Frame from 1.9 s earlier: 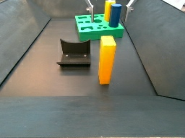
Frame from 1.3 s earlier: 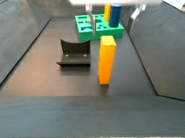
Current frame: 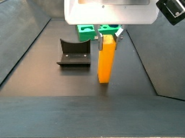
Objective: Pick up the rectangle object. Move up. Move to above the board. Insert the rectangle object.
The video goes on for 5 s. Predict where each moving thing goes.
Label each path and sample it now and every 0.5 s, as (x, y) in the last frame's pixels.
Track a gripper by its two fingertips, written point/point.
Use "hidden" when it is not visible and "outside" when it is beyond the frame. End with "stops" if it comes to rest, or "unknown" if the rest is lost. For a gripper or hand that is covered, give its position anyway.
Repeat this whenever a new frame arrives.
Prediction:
yellow rectangular block: (106, 59) (107, 52) (110, 38) (116, 22) (119, 12) (117, 7) (111, 3) (108, 1) hidden hidden hidden
gripper: (100, 49)/(113, 49) (100, 44)/(113, 44) (103, 28)/(117, 28) outside outside outside outside outside outside outside outside

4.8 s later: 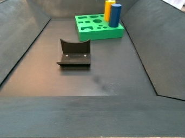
yellow rectangular block: hidden hidden hidden (94, 1) (91, 2) (87, 3) (84, 5) (83, 5) (83, 5) (83, 6) (82, 7)

